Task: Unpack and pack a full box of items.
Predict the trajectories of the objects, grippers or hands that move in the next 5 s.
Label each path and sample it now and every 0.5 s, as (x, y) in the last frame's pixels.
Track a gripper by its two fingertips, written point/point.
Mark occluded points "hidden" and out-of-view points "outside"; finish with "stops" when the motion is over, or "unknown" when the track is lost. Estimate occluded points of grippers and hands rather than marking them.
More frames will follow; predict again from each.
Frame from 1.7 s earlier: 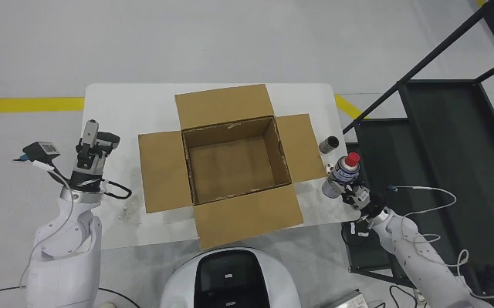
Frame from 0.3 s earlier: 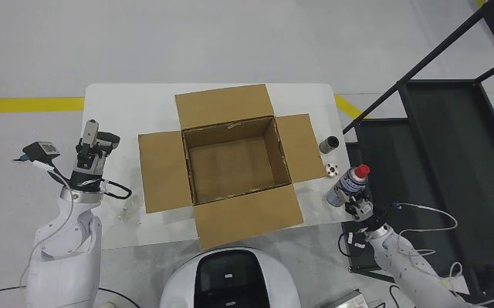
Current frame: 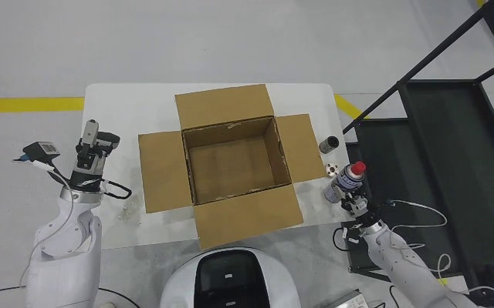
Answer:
robot's right gripper: (333, 185)/(345, 177) (333, 185)/(346, 177) (333, 185)/(346, 177) (332, 178)/(346, 172) (331, 179)/(344, 174) (326, 187)/(347, 178) (331, 200)/(361, 186) (341, 206)/(372, 192) stops

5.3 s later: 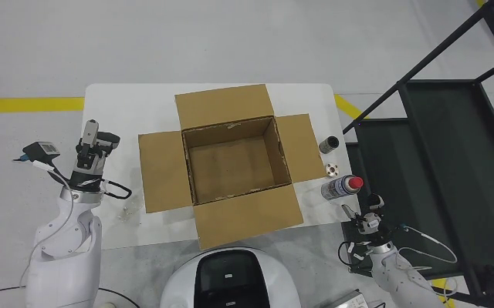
blue spray can with red cap: (341, 187) (341, 187) (341, 187) (341, 187) (341, 187) (341, 187) (340, 187) (340, 190) (350, 199) (355, 197) (355, 197)
robot's right gripper: (341, 206)/(372, 192) (341, 206)/(372, 192) (341, 206)/(372, 192) (341, 206)/(372, 192) (333, 203)/(365, 190) (322, 199)/(353, 185) (318, 195)/(349, 181) (328, 187)/(342, 181) (339, 202)/(354, 192) (344, 199)/(358, 188) (344, 199)/(358, 188)

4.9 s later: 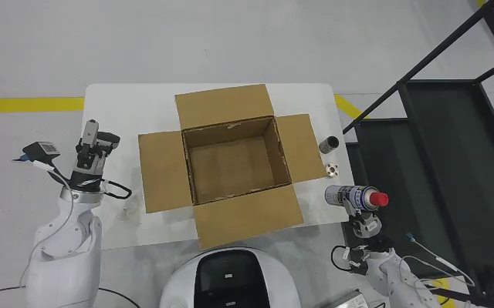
blue spray can with red cap: (355, 197) (355, 197) (355, 197) (355, 197) (355, 197) (355, 197) (355, 190) (355, 178) (346, 166) (331, 159) (310, 159)
robot's right gripper: (344, 199)/(358, 188) (344, 199)/(358, 188) (344, 199)/(358, 188) (344, 199)/(358, 188) (344, 199)/(358, 188) (344, 199)/(358, 188) (344, 199)/(358, 188) (340, 188)/(356, 177) (320, 168)/(339, 154) (311, 166)/(330, 150) (298, 161)/(316, 142)

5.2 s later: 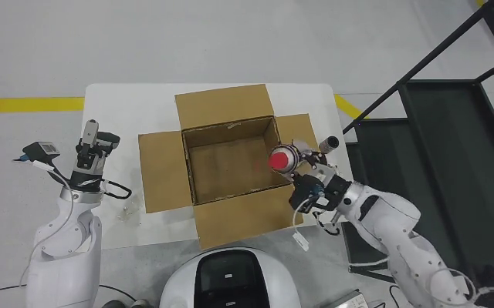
blue spray can with red cap: (288, 159) (259, 164) (258, 164) (251, 171) (244, 177) (238, 183) (237, 184) (237, 184) (237, 184) (235, 183) (232, 182)
robot's left gripper: (110, 129)/(92, 123) (110, 129)/(92, 123) (110, 129)/(92, 123) (110, 129)/(92, 123) (110, 129)/(92, 123) (110, 129)/(92, 123) (110, 129)/(92, 123) (110, 131)/(93, 124) (127, 163)/(117, 145) (149, 163)/(145, 152) (150, 143)/(150, 143)
robot's right gripper: (275, 169)/(287, 147) (255, 178)/(258, 156) (255, 178)/(258, 156) (253, 178)/(251, 156) (246, 181)/(242, 162) (247, 193)/(239, 149) (254, 193)/(259, 140) (296, 184)/(324, 142) (299, 183)/(329, 142) stops

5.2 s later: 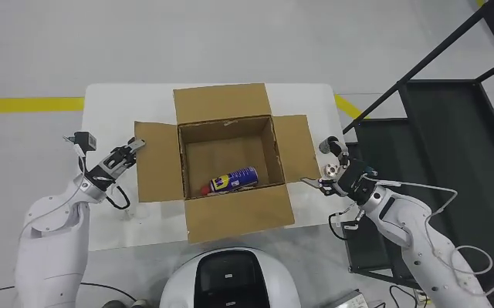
round silver metal flange: (332, 169) (332, 169) (332, 169) (332, 169) (332, 169) (332, 169) (332, 169) (331, 169) (332, 168) (337, 161) (321, 155)
robot's left gripper: (145, 140)/(145, 139) (129, 134)/(124, 125) (119, 137)/(106, 120) stops
robot's right gripper: (299, 183)/(329, 142) (299, 183)/(329, 142) (299, 183)/(329, 142) (326, 179)/(356, 149) (319, 183)/(346, 157) (321, 182)/(347, 161) (318, 178)/(344, 161) (319, 176)/(337, 164) (326, 170)/(334, 165) (326, 165)/(335, 159) (319, 161)/(327, 150)

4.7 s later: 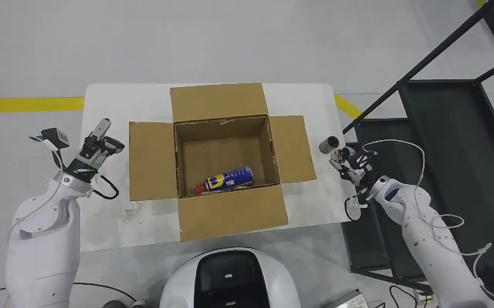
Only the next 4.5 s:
round silver metal flange: (338, 156) (310, 154) (265, 155) (259, 154) (253, 153) (243, 155) (238, 156) stops
robot's right gripper: (328, 160)/(337, 153) (300, 162)/(307, 149) (259, 165)/(263, 151) (253, 164)/(257, 150) (252, 165)/(255, 150) (233, 160)/(235, 146) (225, 165)/(227, 153) (228, 162)/(231, 151) (231, 170)/(237, 144) (224, 169)/(235, 128)

